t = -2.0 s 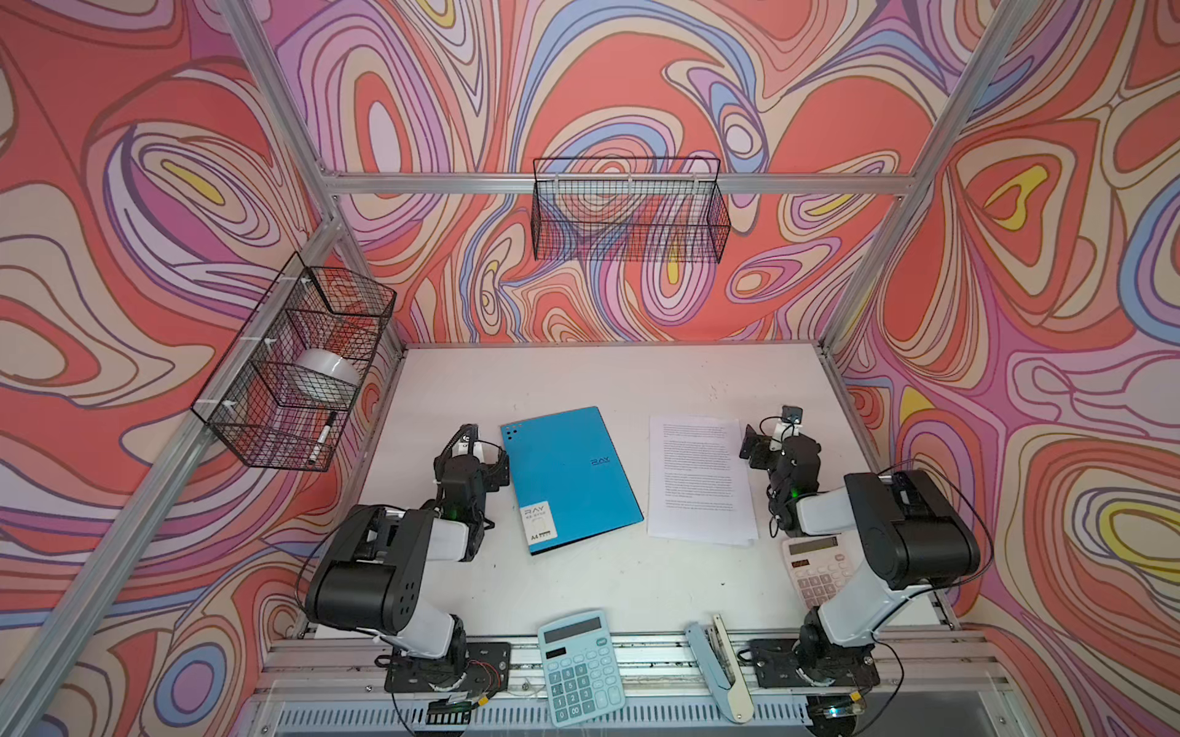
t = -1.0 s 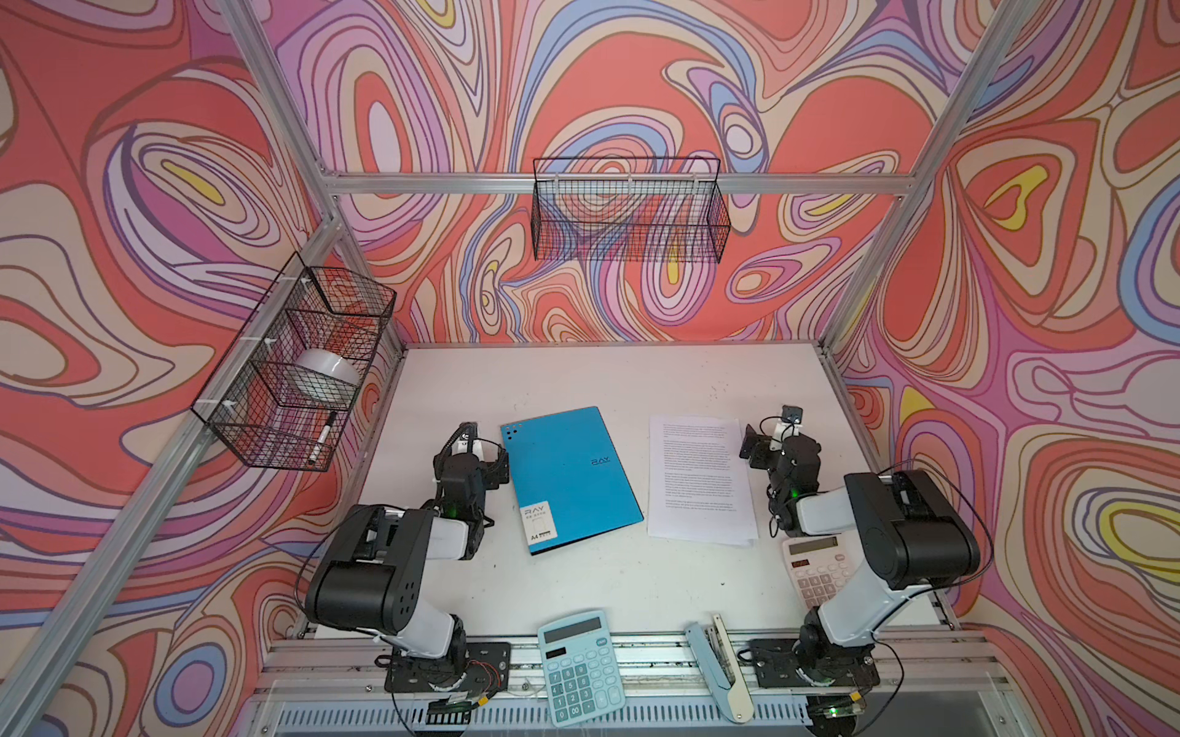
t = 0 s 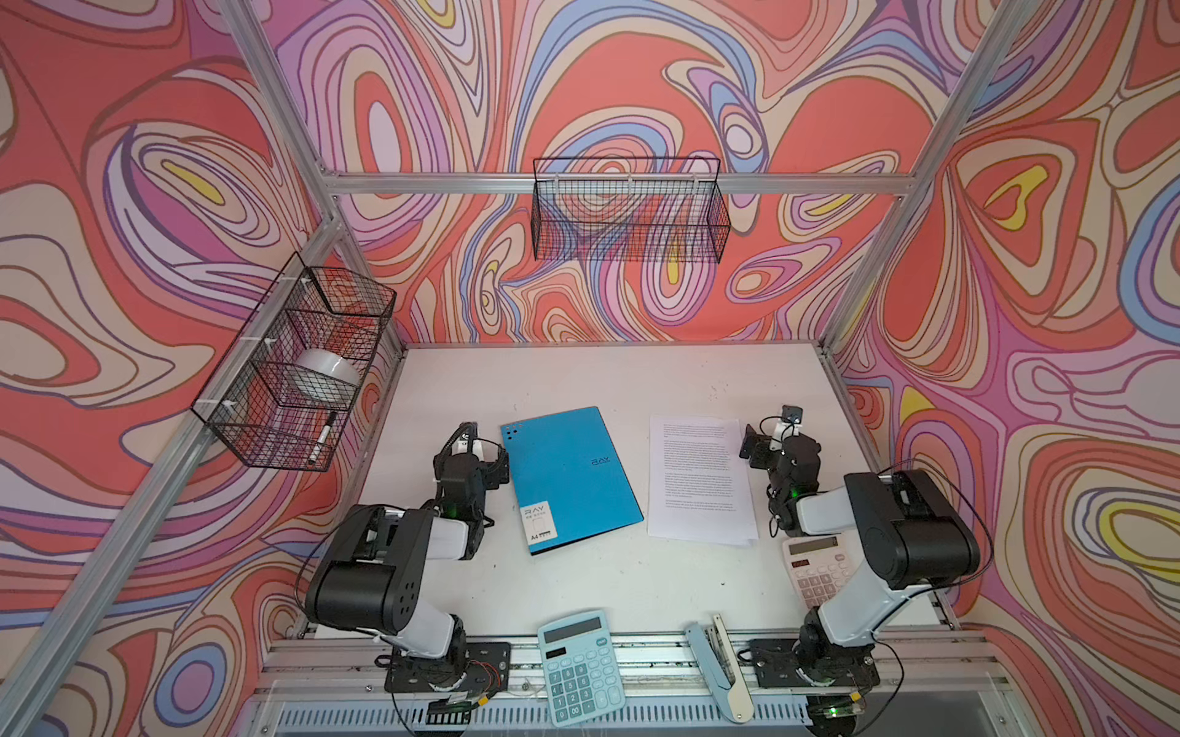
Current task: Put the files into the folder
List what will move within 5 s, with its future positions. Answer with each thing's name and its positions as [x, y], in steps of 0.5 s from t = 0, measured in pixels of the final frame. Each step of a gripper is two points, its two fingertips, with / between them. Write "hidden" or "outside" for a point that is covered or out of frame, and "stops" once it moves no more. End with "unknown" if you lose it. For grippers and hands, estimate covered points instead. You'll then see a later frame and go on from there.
robot's left gripper: [453, 448]/[498, 447] [459, 433]/[506, 438] [480, 403]/[526, 416] [489, 426]/[537, 430] [481, 450]/[529, 455] [500, 472]/[546, 467] [508, 504]/[554, 496] [510, 515]/[555, 507] [516, 508]/[560, 501] [522, 501]/[566, 494] [541, 486]/[582, 475]
robot's right gripper: [748, 427]/[790, 432] [752, 426]/[795, 433] [757, 381]/[800, 393] [753, 411]/[794, 431] [747, 430]/[785, 450] [724, 441]/[760, 461] [688, 457]/[724, 471] [682, 463]/[718, 476] stops

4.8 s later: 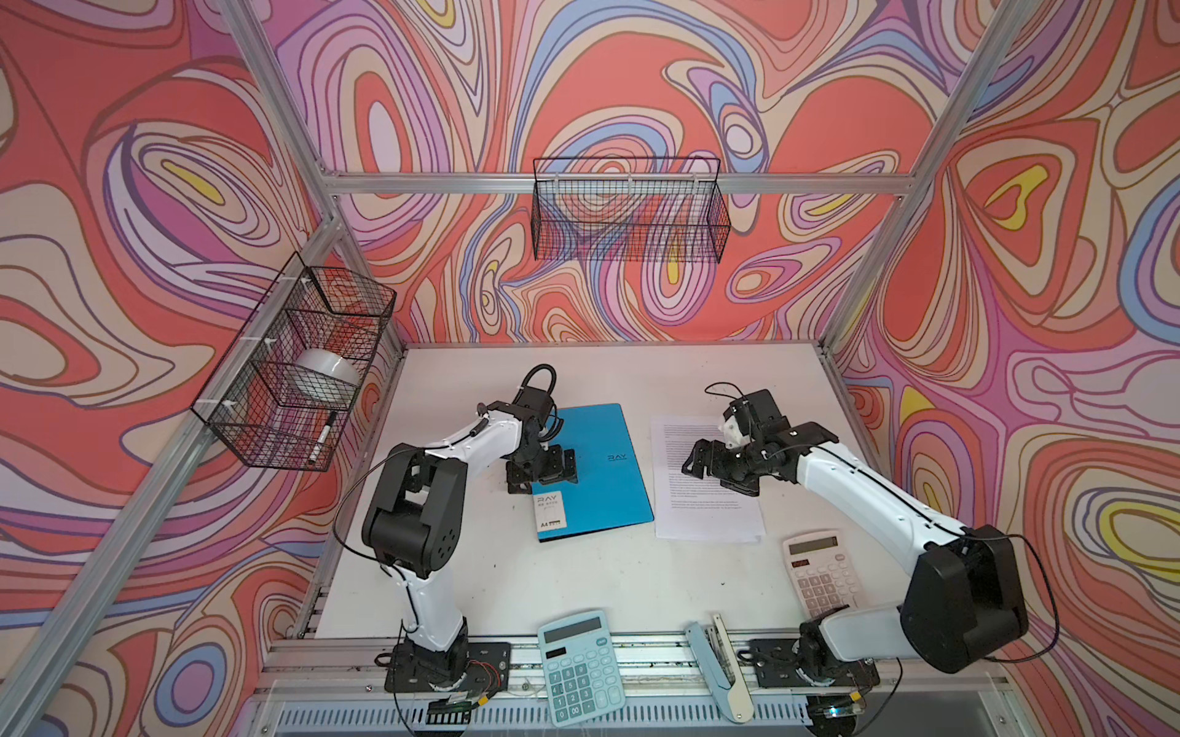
robot's left gripper: [534, 491]/[576, 481] [533, 467]/[576, 463] [550, 474]/[575, 516] [574, 485]/[580, 531] [579, 478]/[584, 521] [576, 472]/[583, 513] [573, 470]/[582, 509] [564, 466]/[576, 504] stops
robot's right gripper: [683, 470]/[720, 483] [678, 464]/[714, 477] [675, 455]/[711, 466] [674, 448]/[710, 460] [673, 449]/[710, 460] [665, 453]/[699, 464] [657, 461]/[689, 472] [647, 466]/[674, 478] [639, 467]/[663, 482] [632, 473]/[655, 488] [625, 476]/[648, 492]

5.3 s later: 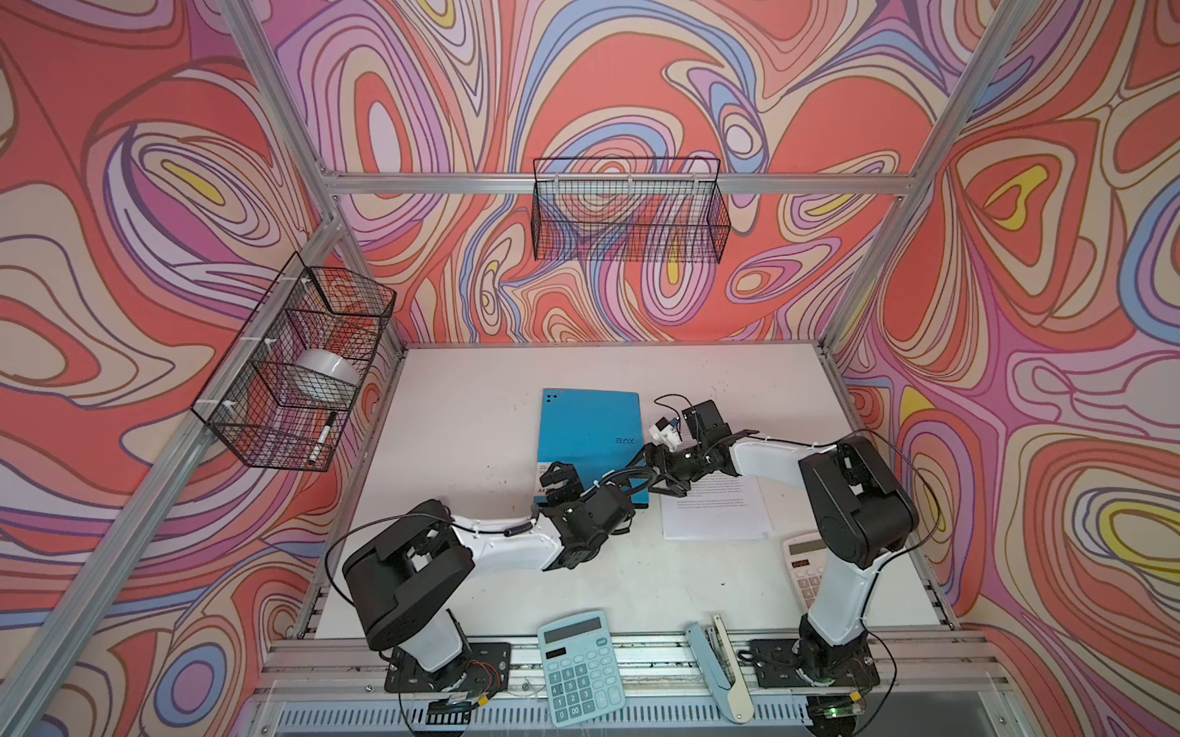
blue folder with black interior: [592, 450] [592, 448] [590, 445] [586, 439] [586, 440] [586, 443] [586, 444] [583, 444] [574, 444] stops
robot's left gripper: [557, 463]/[573, 500] [555, 468]/[573, 507] [516, 437]/[553, 468] [529, 372]/[576, 390] [511, 369]/[558, 371] [518, 356]/[563, 351] [519, 372]/[554, 367] [515, 379]/[535, 378] [506, 390]/[517, 390] [498, 402]/[504, 403] [505, 407]/[507, 407]
robot's right gripper: [622, 474]/[644, 489] [619, 469]/[641, 485] [617, 457]/[637, 474] [573, 421]/[591, 433] [547, 429]/[566, 440] [528, 423]/[545, 433] [522, 424]/[537, 435] [519, 421]/[534, 431] [540, 429]/[564, 435] [574, 451]/[605, 454] [563, 445]/[585, 447]

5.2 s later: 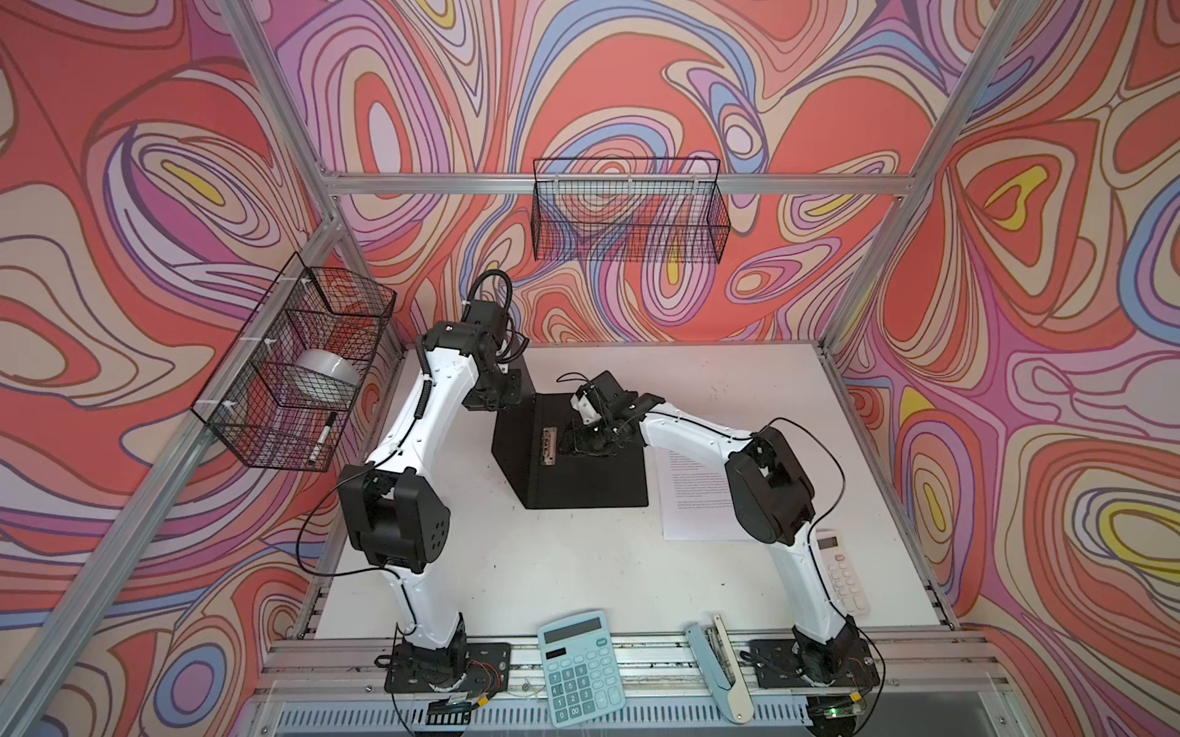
robot's right gripper: [558, 450]/[575, 452] [545, 457]/[557, 459] [549, 465]/[556, 465] stops

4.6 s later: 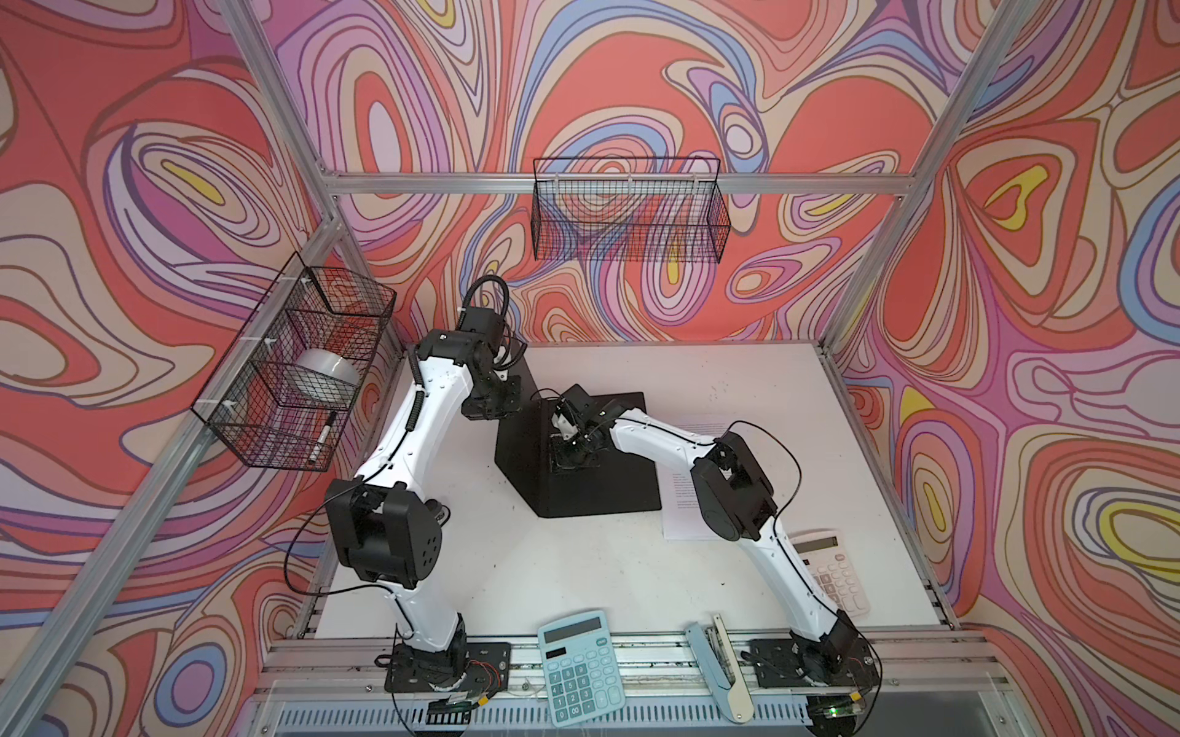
blue folder with black interior: [575, 450] [575, 448] [577, 448] [577, 448] [577, 448] [576, 448] [571, 449] [562, 450] [552, 450] [545, 450] [538, 451]
robot's left gripper: [509, 415]/[511, 415] [509, 415]/[511, 415] [509, 415]/[511, 415] [509, 415]/[510, 415] [509, 416]/[510, 416] [509, 415]/[510, 415] [505, 415]/[507, 415] [494, 414]/[496, 414] [474, 420]/[489, 419] [461, 435]/[492, 435] [441, 445]/[485, 447]
robot's right gripper: [555, 470]/[556, 470] [556, 469]/[557, 469] [560, 468]/[561, 468] [560, 464]/[561, 464] [560, 462]/[561, 462] [556, 456]/[560, 456] [553, 447]/[562, 446] [563, 422]/[575, 421] [577, 457]/[588, 456] [577, 460]/[589, 459] [577, 467]/[589, 466]

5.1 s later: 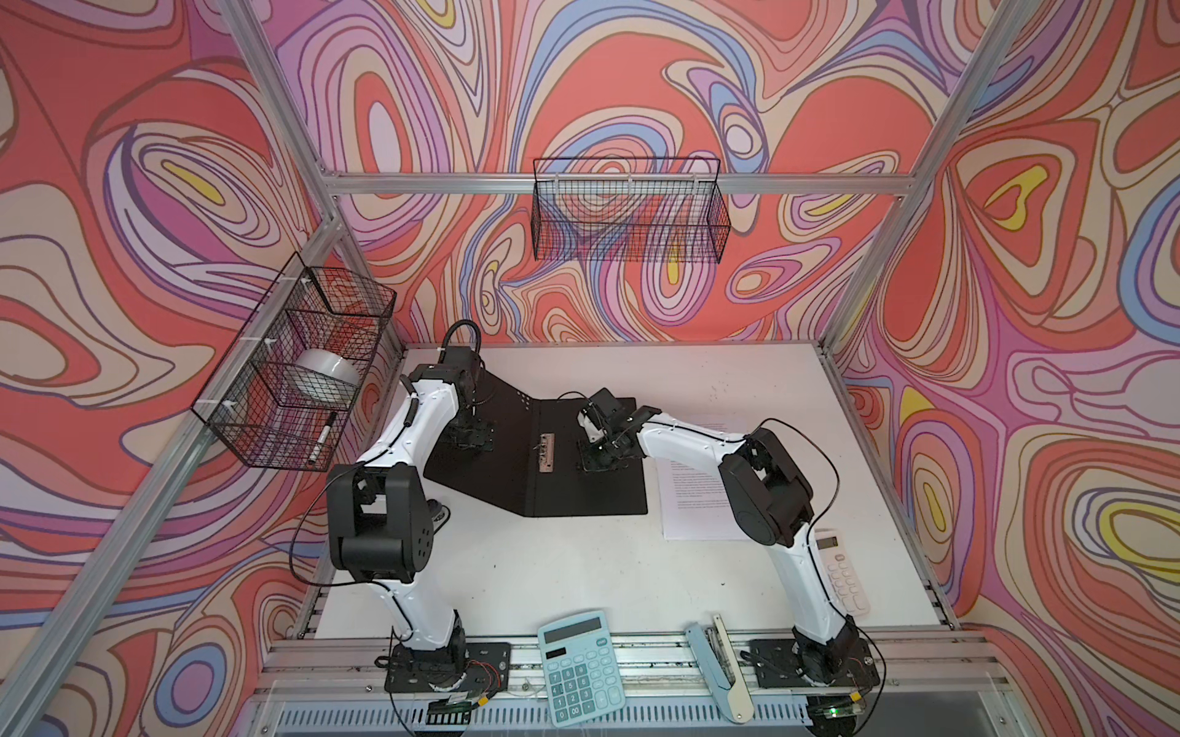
robot's left gripper: [438, 445]/[483, 449] [427, 437]/[473, 446] [418, 432]/[465, 443] [420, 433]/[467, 444] [427, 426]/[477, 433] [440, 422]/[490, 429] [443, 423]/[493, 430] [444, 424]/[494, 430] [449, 427]/[498, 435] [458, 429]/[506, 437] [476, 438]/[523, 442]
robot's right gripper: [577, 468]/[589, 466] [578, 466]/[590, 465] [577, 459]/[589, 457] [589, 444]/[601, 443] [582, 451]/[593, 451] [541, 450]/[550, 451] [532, 451]/[541, 453] [526, 448]/[534, 450] [529, 432]/[537, 434] [541, 413]/[548, 417] [583, 409]/[595, 413]

